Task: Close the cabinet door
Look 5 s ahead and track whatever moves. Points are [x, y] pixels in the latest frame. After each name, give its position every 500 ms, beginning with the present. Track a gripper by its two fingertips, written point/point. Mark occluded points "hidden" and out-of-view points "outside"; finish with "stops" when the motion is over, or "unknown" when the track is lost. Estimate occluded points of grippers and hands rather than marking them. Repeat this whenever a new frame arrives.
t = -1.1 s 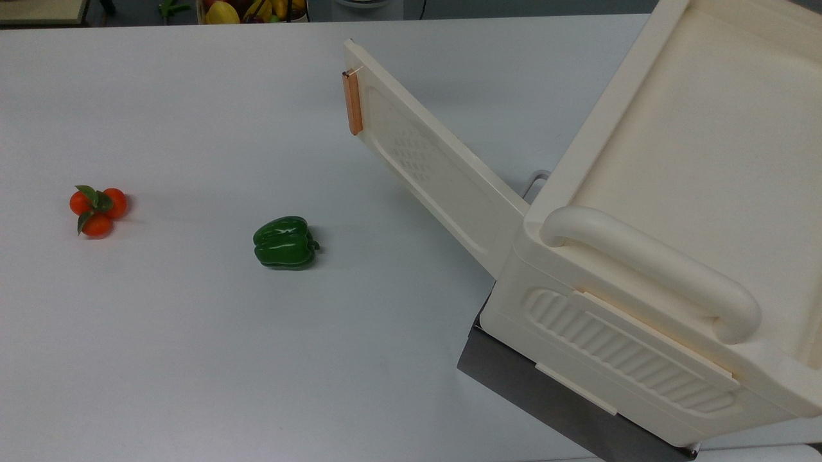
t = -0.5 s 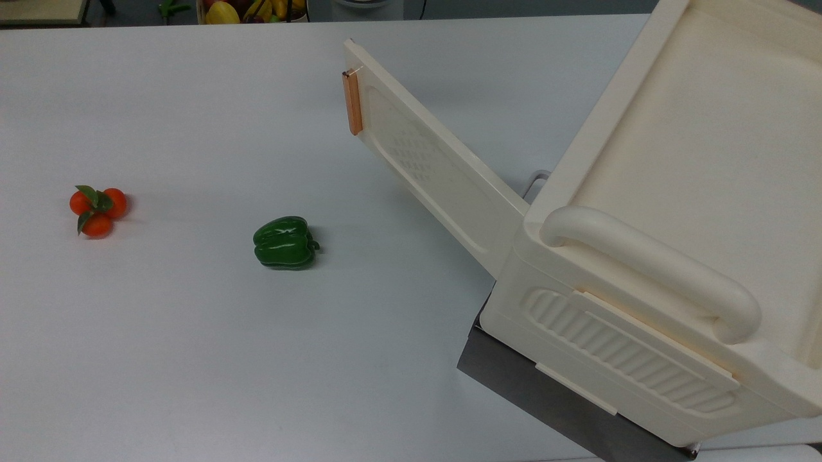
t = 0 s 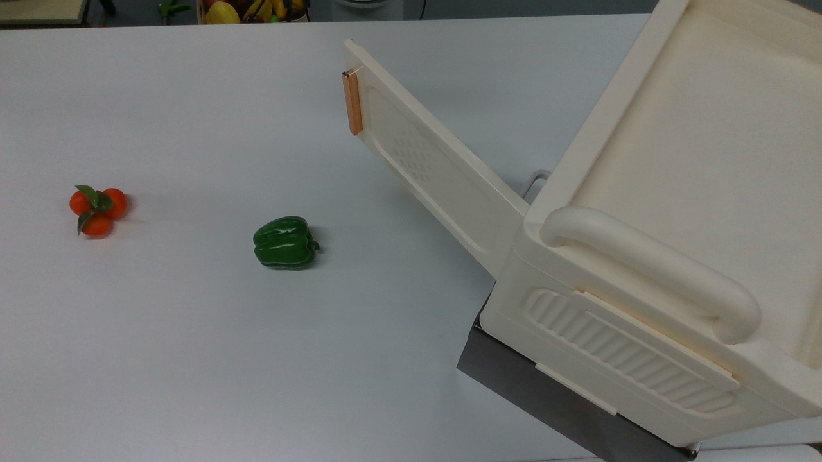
cream cabinet door with copper handle: [434, 164] [434, 164] [434, 164] [439, 162] [468, 152] [501, 144] [538, 142] [563, 145] [576, 149] stops
gripper: [288, 7]/[307, 6] [298, 15]/[299, 15] [285, 67]/[286, 67] [341, 111]/[341, 111] [395, 111]/[396, 111] [460, 108]/[461, 108] [520, 106]/[521, 105] [565, 118]/[565, 118] [588, 125]/[589, 125] [588, 126]/[589, 126] [506, 83]/[535, 71]

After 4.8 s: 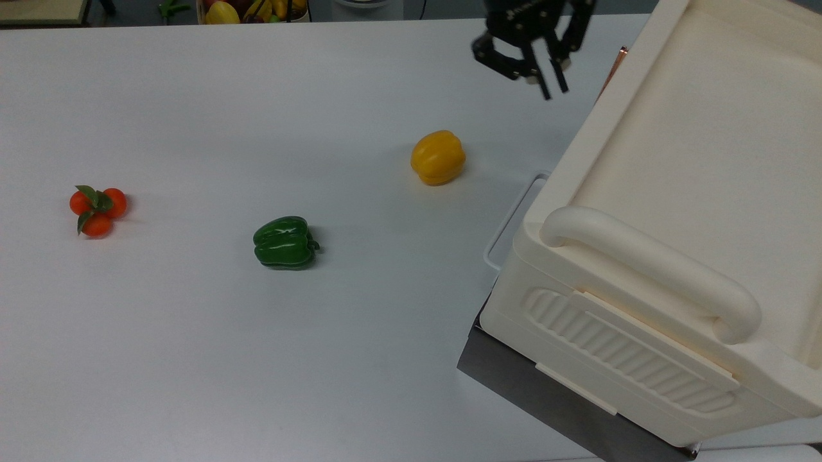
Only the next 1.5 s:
gripper: [555, 97]/[565, 92] [403, 57]/[467, 38] [340, 20]/[412, 19] [303, 17]/[375, 20]

